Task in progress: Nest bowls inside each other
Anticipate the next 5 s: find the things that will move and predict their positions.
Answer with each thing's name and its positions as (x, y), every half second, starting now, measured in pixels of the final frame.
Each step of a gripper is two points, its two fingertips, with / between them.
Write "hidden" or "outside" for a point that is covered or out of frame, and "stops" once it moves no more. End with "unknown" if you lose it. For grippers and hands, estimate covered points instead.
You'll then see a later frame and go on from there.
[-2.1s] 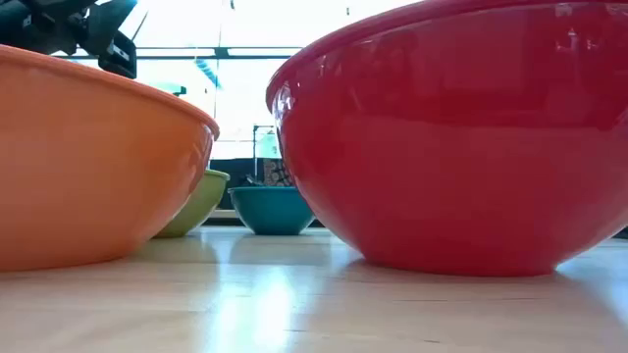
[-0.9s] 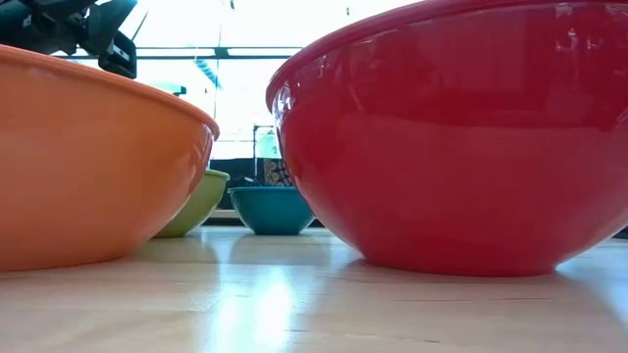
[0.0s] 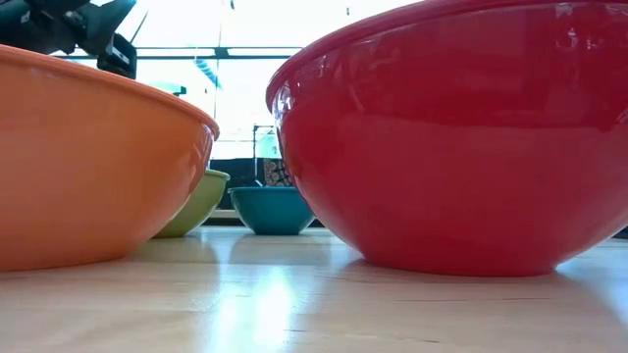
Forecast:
large red bowl: (459, 137) (459, 137) (459, 137) (459, 137) (459, 137) (459, 137) (459, 137) (483, 137) stops
orange bowl: (80, 160) (80, 160) (80, 160) (80, 160) (80, 160) (80, 160) (85, 156) (100, 153) (116, 101) (222, 15) (427, 54)
robot's left gripper: outside outside (161, 2)/outside (177, 32)/(164, 7) (167, 37)/(155, 13) (168, 38)/(157, 14) (168, 39)/(157, 15) (169, 34)/(158, 11) (166, 37)/(154, 16) stops
robot's right gripper: (495, 61)/(490, 65) (506, 8)/(499, 21) outside outside (246, 48)/(255, 61) (207, 120)/(223, 130) (194, 155)/(212, 164) (192, 147)/(194, 148) (195, 89)/(197, 91) (274, 7)/(275, 9) (390, 26)/(390, 27)

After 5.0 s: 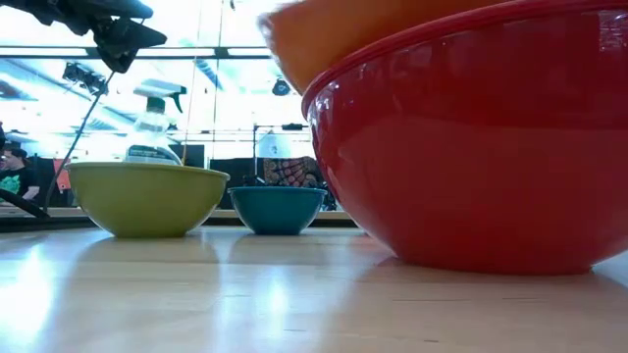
large red bowl: (488, 137) (478, 135) stops
orange bowl: (427, 54) (461, 108) hidden hidden hidden hidden hidden hidden hidden hidden hidden
lime green bowl: (148, 198) (148, 198) (148, 198) (148, 198) (148, 198) (150, 197) (159, 189) (174, 161) (230, 100) (330, 50) (388, 34)
teal bowl: (278, 209) (278, 209) (278, 209) (278, 209) (278, 209) (280, 209) (290, 210) (296, 210) stops
robot's left gripper: (165, 42)/(154, 19) (172, 53)/(162, 31) (176, 58)/(167, 37) (176, 56)/(167, 36) (176, 58)/(167, 38) (175, 45)/(163, 26) (166, 42)/(154, 22) (169, 32)/(156, 12) (168, 30)/(154, 9) (169, 31)/(156, 10) (172, 30)/(161, 10)
robot's right gripper: (390, 26)/(390, 27) (428, 108)/(428, 110) (438, 108)/(438, 119) (365, 54)/(374, 71) (266, 102)/(277, 111) (190, 147)/(191, 140) (187, 184)/(185, 177) (176, 160)/(175, 159) (251, 98)/(250, 97) (370, 13)/(369, 14) (476, 18)/(472, 22)

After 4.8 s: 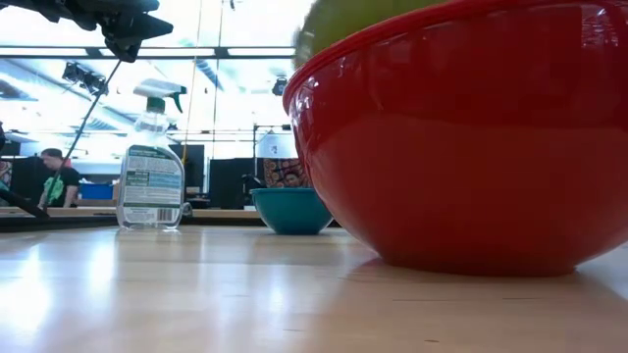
teal bowl: (296, 210) (296, 210) (296, 210) (296, 210) (296, 210) (296, 210) (295, 210) (295, 209) (296, 208) (301, 193) (348, 122)
robot's left gripper: (172, 30)/(160, 10) (172, 29)/(161, 9) (172, 29)/(161, 8) (175, 36)/(165, 13) (181, 45)/(172, 24) (181, 45)/(172, 24) (182, 41)/(173, 20) (182, 42)/(173, 20) (181, 43)/(172, 23) (179, 50)/(170, 31) (179, 62)/(173, 45)
robot's right gripper: outside (507, 59)/(492, 71) (451, 8)/(432, 28) (343, 71)/(342, 73) (308, 136)/(313, 137) (322, 173)/(328, 173) (321, 185)/(325, 186) (314, 178)/(318, 178) (327, 194)/(332, 194) (304, 177)/(305, 177) (293, 104)/(294, 104)

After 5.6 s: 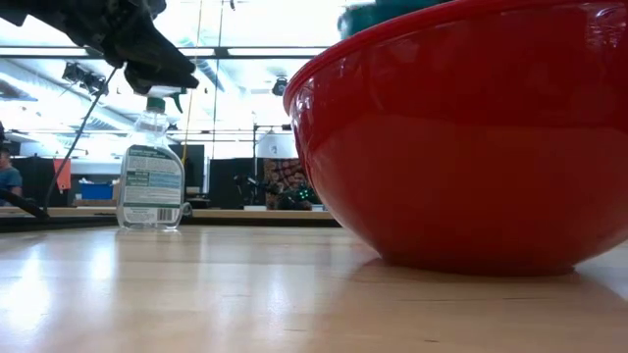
robot's left gripper: (198, 83)/(195, 69) (224, 60)/(225, 40) (222, 65)/(222, 44) (222, 66)/(223, 46) (221, 69)/(221, 49) (218, 76)/(218, 57) (211, 88)/(211, 71) (211, 89)/(210, 73) (211, 89)/(210, 73) (210, 89)/(210, 73) (213, 80)/(211, 61)
robot's right gripper: (389, 70)/(388, 72) (405, 102)/(394, 111) (400, 101)/(391, 108) (402, 125)/(394, 126) (396, 112)/(386, 112) (379, 98)/(373, 97) (387, 148)/(391, 146) (397, 177)/(407, 178) (406, 212)/(413, 211) (403, 178)/(404, 179) (376, 58)/(375, 61)

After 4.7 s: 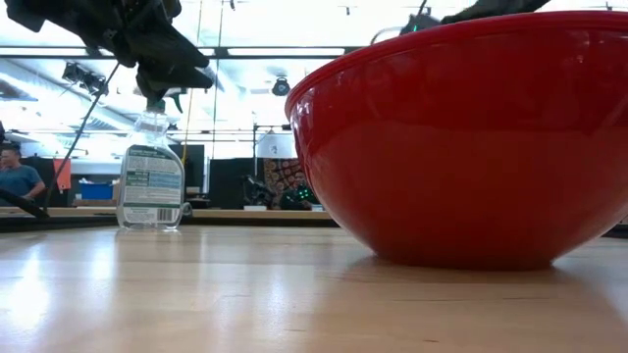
robot's left gripper: (212, 83)/(209, 65) (214, 80)/(211, 61) (214, 79)/(211, 60) (217, 68)/(212, 51) (196, 56)/(189, 39) (165, 48)/(156, 27) (159, 64)/(145, 43) (152, 74)/(132, 53) stops
robot's right gripper: (382, 141)/(382, 141) (380, 78)/(378, 81) (399, 138)/(393, 144) (394, 98)/(388, 109) (422, 44)/(417, 59) (455, 49)/(450, 64) (463, 68)/(459, 83) (459, 75)/(459, 87) stops

